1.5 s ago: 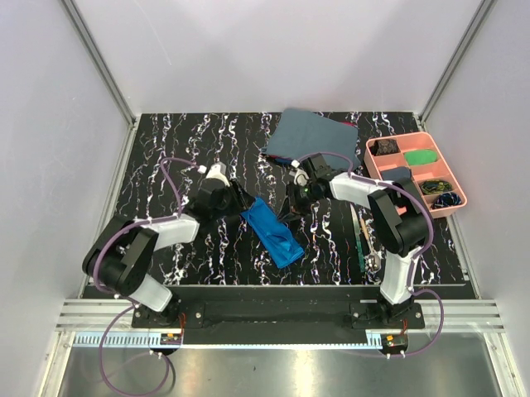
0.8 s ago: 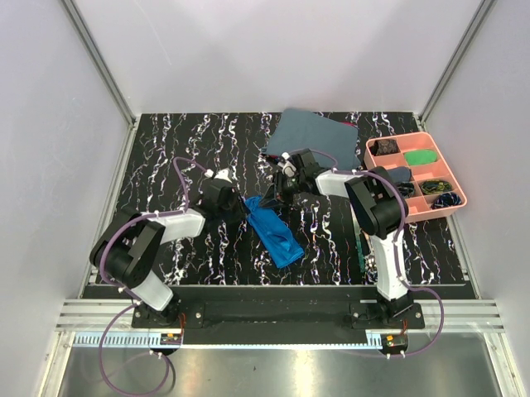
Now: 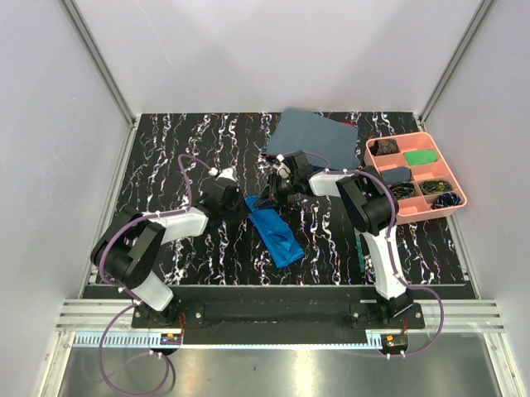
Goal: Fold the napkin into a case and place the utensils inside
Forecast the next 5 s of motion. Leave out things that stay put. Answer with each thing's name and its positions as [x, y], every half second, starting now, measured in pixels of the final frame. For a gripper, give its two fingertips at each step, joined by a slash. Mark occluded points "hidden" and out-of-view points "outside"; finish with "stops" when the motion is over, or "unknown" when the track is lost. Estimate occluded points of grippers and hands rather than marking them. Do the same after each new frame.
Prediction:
blue napkin: [275, 232] [275, 233] [274, 233] [275, 235] [277, 237] [278, 238] [279, 240] [280, 241] [281, 239] stops
robot's left gripper: [248, 211]/[250, 211] [245, 211]/[251, 210] [246, 206]/[252, 205] [251, 205]/[252, 205] [250, 205]/[257, 204] [254, 208]/[258, 208] [259, 209]/[259, 209] stops
robot's right gripper: [255, 207]/[256, 208] [254, 207]/[256, 208] [255, 207]/[256, 207] [257, 209]/[257, 209] [260, 211]/[260, 211] [261, 212]/[261, 212] [262, 213]/[262, 213] [263, 215]/[263, 215] [256, 214]/[256, 214] [260, 211]/[262, 212] [266, 209]/[269, 211]

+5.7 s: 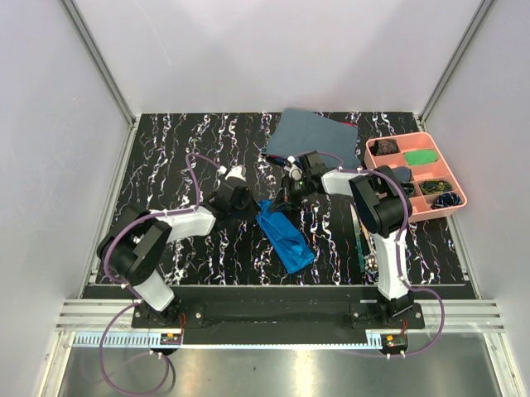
robot's left gripper: [260, 209]/[260, 209] [260, 209]/[260, 209] [261, 204]/[263, 204] [259, 206]/[265, 204] [253, 208]/[266, 203] [257, 211]/[262, 209] [260, 209]/[265, 207] [252, 211]/[261, 207] [259, 233]/[263, 231] [270, 239]/[273, 238] [271, 241]/[274, 239]
robot's right gripper: [269, 211]/[269, 211] [260, 213]/[260, 213] [258, 213]/[258, 213] [267, 215]/[267, 215] [284, 216]/[284, 216] [292, 230]/[292, 230] [296, 244]/[296, 244] [289, 231]/[299, 229] [289, 246]/[299, 240] [290, 250]/[299, 244] [294, 248]/[296, 246]

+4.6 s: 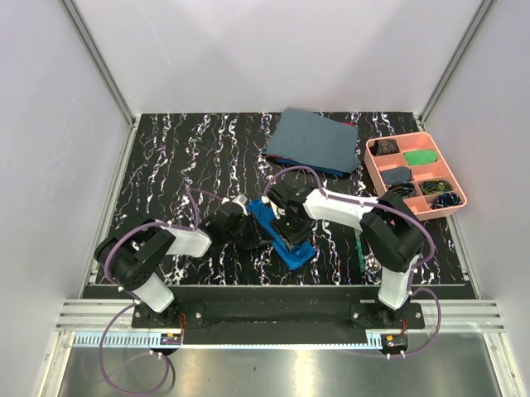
blue napkin: [281, 234] [281, 235] [278, 235] [274, 240] [276, 241] [276, 240] [275, 240] stops
robot's left gripper: [270, 241]/[273, 239] [271, 241]/[274, 239] [272, 242]/[274, 241] [265, 245]/[268, 244] [263, 224]/[267, 222] [262, 226]/[264, 225] [256, 223]/[259, 221] [223, 213]/[229, 209] [215, 228]/[221, 223] stops
robot's right gripper: [290, 251]/[299, 244] [294, 247]/[295, 247] [288, 245]/[288, 245] [283, 255]/[283, 255] [281, 256]/[281, 256] [279, 255]/[287, 252] [269, 240]/[281, 233] [267, 244]/[278, 238] [263, 247]/[276, 239] [262, 246]/[276, 237] [261, 248]/[273, 240]

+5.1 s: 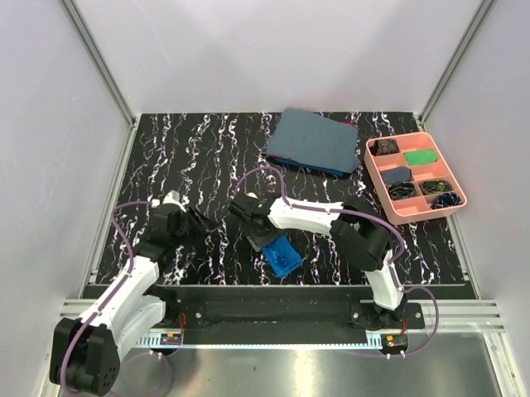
blue napkin: [271, 242] [251, 240] [240, 235] [254, 237] [266, 234] [268, 231] [269, 227] [272, 204] stops
green-handled knife: hidden hidden [358, 239] [358, 239] [358, 239] [358, 239] [358, 239] [358, 239] [356, 238] [344, 233] [332, 228]
robot's left gripper: [211, 229]/[217, 224] [207, 233]/[214, 228] [198, 231]/[205, 227] [209, 228]/[215, 224] [245, 206]/[251, 203] [255, 206]/[261, 203] [252, 203]/[259, 199] [239, 194]/[248, 189] [252, 205]/[261, 202] [255, 209]/[263, 206] [268, 223]/[280, 222]
robot's right gripper: [262, 248]/[273, 240] [247, 235]/[247, 235] [236, 234]/[236, 234] [257, 234]/[257, 234] [281, 211]/[300, 214] [258, 259]/[278, 255] [259, 266]/[280, 263] [290, 208]/[315, 207] [355, 232]/[370, 238] [355, 242]/[362, 245] [335, 233]/[335, 233]

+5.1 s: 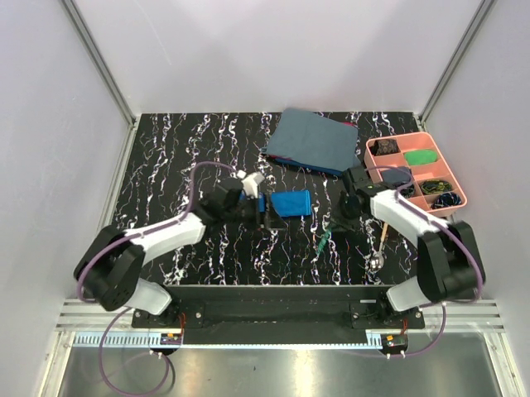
green-handled knife: [331, 227] [313, 201] [296, 203] [286, 208] [283, 213] [285, 216] [285, 217] [282, 217] [296, 198] [302, 194] [300, 194]
robot's left gripper: [275, 227]/[287, 226] [297, 231]/[303, 230] [284, 233]/[284, 233] [269, 236]/[270, 236] [268, 241]/[268, 241] [267, 243]/[267, 243] [268, 243]/[268, 243] [252, 223]/[259, 220] [241, 195]/[241, 195] stops
robot's right gripper: [331, 228]/[331, 228] [305, 209]/[305, 209] [306, 196]/[314, 196] [310, 207]/[317, 183] [300, 219]/[295, 202] [296, 214]/[292, 204] [292, 210]/[290, 203] [300, 209]/[300, 209] [320, 193]/[320, 193] [321, 188]/[321, 188] [318, 192]/[318, 192]

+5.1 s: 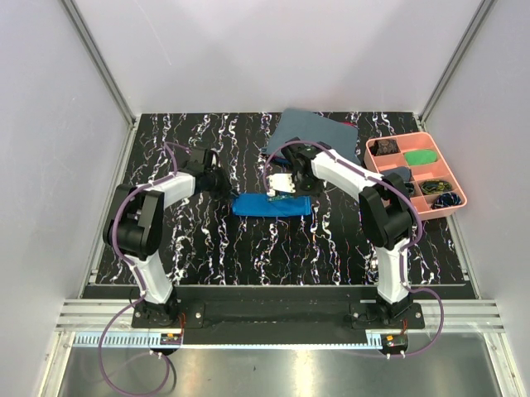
green-handled knife: [300, 194] [292, 196] [297, 198] [299, 197] [297, 196] [296, 196] [295, 196] [294, 196] [289, 196] [283, 197] [278, 197]
robot's right gripper: [318, 192]/[318, 192] [310, 194]/[310, 194] [316, 197]/[316, 197] [318, 196]/[318, 196] [317, 195]/[317, 195] [307, 197]/[307, 197] [303, 195]/[303, 195] [306, 194]/[306, 194] [302, 194]/[302, 194] [295, 198]/[295, 198] [288, 198]/[288, 198]

